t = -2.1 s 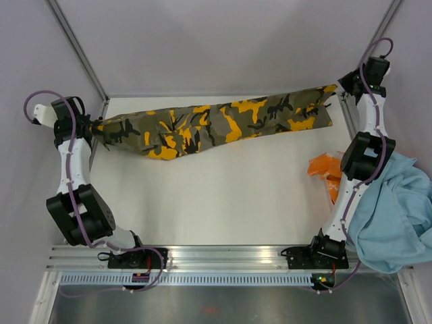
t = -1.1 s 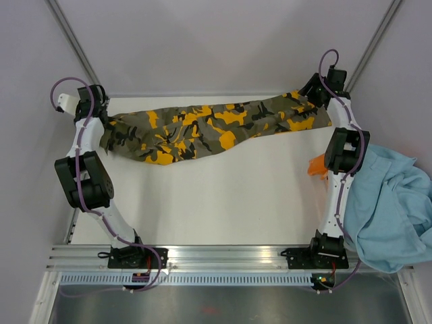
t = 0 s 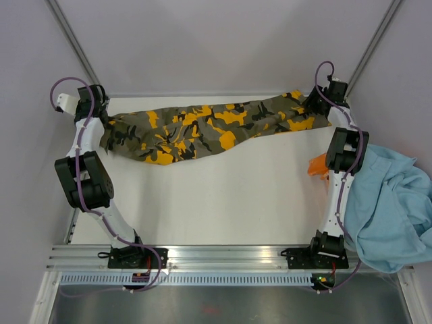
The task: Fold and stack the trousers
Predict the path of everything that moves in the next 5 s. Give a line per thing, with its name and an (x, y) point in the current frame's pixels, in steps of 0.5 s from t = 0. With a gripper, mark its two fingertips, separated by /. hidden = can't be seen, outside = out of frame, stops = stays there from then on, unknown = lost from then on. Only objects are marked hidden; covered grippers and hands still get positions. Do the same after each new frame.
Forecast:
camouflage trousers: (212, 128) (212, 125) (211, 122) (207, 123) (205, 117) (209, 122) stops
robot's left gripper: (97, 116)/(97, 116) (96, 116)/(96, 116) (95, 109)/(95, 109) (100, 103)/(100, 103) (97, 90)/(97, 90) (105, 102)/(105, 102) (108, 106)/(109, 105) (115, 108)/(123, 96) (157, 112)/(170, 104) (172, 122)/(184, 116) (172, 123)/(184, 117)
robot's right gripper: (302, 104)/(310, 108) (311, 103)/(311, 103) (333, 97)/(333, 97) (327, 115)/(327, 115) (330, 104)/(330, 104) (327, 109)/(327, 109) (322, 106)/(335, 114) (317, 90)/(333, 95) (312, 103)/(326, 106) (312, 100)/(324, 102) (318, 103)/(318, 103)

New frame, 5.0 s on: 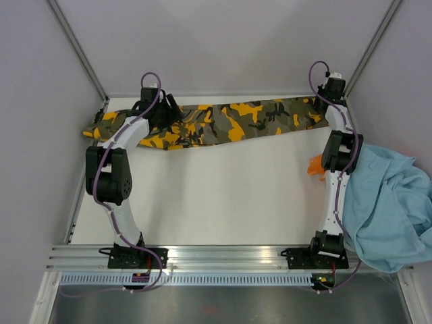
robot's left gripper: (172, 123)/(184, 117) (173, 125)/(184, 118) (173, 128)/(185, 122) (174, 138)/(186, 132) (175, 141)/(187, 135) (176, 141)/(187, 134) (176, 141)/(187, 134) (177, 142)/(188, 136) (177, 142)/(189, 136) (175, 144)/(187, 138) (169, 144)/(180, 136)
robot's right gripper: (318, 103)/(318, 103) (319, 91)/(319, 91) (311, 92)/(325, 97) (316, 88)/(333, 95) (324, 104)/(339, 111) (322, 115)/(328, 117) (327, 111)/(327, 111) (328, 113)/(328, 113) (333, 106)/(333, 106) (319, 116)/(337, 119) (319, 97)/(335, 100)

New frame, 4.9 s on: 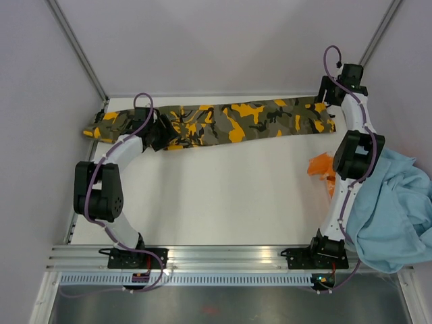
robot's right gripper: (318, 100)/(334, 103) (316, 108)/(328, 110) (318, 103)/(328, 105) (320, 105)/(321, 105) (321, 93)/(321, 93) (319, 88)/(321, 88) (315, 96)/(319, 97) (317, 98)/(324, 99) (318, 101)/(322, 101) (320, 99)/(320, 99) (322, 89)/(322, 89)

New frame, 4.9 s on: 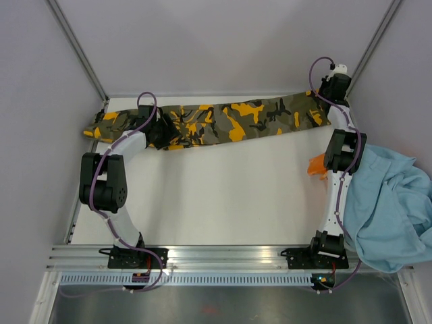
camouflage trousers: (209, 122) (209, 123) (209, 123) (209, 123) (209, 123) (209, 123) (209, 122) (211, 122) (215, 132) (221, 140) (223, 144)
robot's left gripper: (171, 143)/(182, 135) (170, 140)/(182, 132) (149, 146)/(159, 134) (126, 142)/(132, 128) (129, 145)/(134, 132) (129, 143)/(134, 132) (130, 143)/(134, 132) (135, 140)/(136, 138) (139, 145)/(139, 145) (137, 161)/(138, 158) (123, 140)/(137, 129)
robot's right gripper: (322, 90)/(322, 90) (319, 90)/(322, 90) (311, 90)/(329, 94) (303, 116)/(317, 126) (302, 128)/(313, 142) (310, 112)/(320, 126) (317, 116)/(321, 122) (321, 118)/(321, 118) (331, 132)/(331, 132) (330, 136)/(337, 143) (338, 102)/(357, 109)

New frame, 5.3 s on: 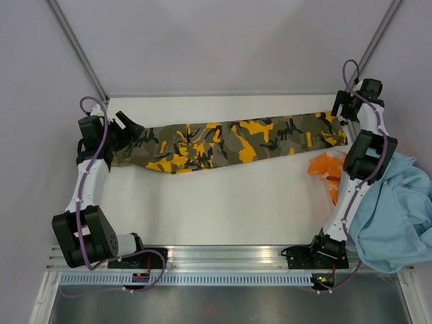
camouflage trousers: (223, 144) (223, 144) (223, 144) (217, 144) (202, 145) (193, 146) (190, 146) stops
robot's left gripper: (129, 138)/(143, 128) (130, 135)/(144, 126) (130, 135)/(144, 126) (127, 139)/(141, 130) (118, 140)/(134, 130) (116, 146)/(133, 135) (114, 147)/(130, 135) (111, 147)/(128, 135) (111, 147)/(128, 135) (138, 137)/(154, 126) (180, 129)/(197, 121)
robot's right gripper: (332, 115)/(351, 119) (331, 126)/(346, 129) (335, 126)/(335, 126) (316, 103)/(316, 103) (259, 107)/(259, 107) (233, 117)/(233, 117) (214, 126)/(214, 126) (200, 128)/(200, 128) (183, 132)/(199, 133) (201, 111)/(221, 109) (262, 132)/(280, 136)

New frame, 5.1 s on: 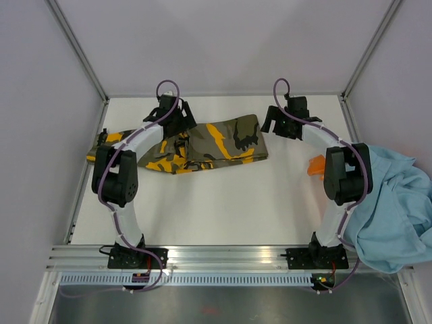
camouflage trousers: (186, 146) (186, 146) (186, 146) (186, 146) (194, 146) (227, 145) (208, 142) (192, 145) (173, 141) (167, 143) (178, 141)
robot's left gripper: (178, 131)/(195, 124) (180, 140)/(192, 136) (182, 138)/(183, 138) (177, 131)/(187, 128) (145, 123)/(160, 116) (120, 150)/(135, 140) (125, 166)/(139, 154) (128, 184)/(141, 170) (127, 189)/(140, 174) (127, 181)/(138, 168) (136, 166)/(146, 152)
robot's right gripper: (261, 130)/(279, 134) (255, 133)/(271, 137) (253, 134)/(267, 138) (253, 134)/(263, 137) (263, 139)/(263, 139) (305, 126)/(305, 126) (234, 107)/(234, 107) (183, 134)/(183, 134) (154, 124)/(154, 124) (160, 126)/(160, 126) (236, 105)/(236, 105)

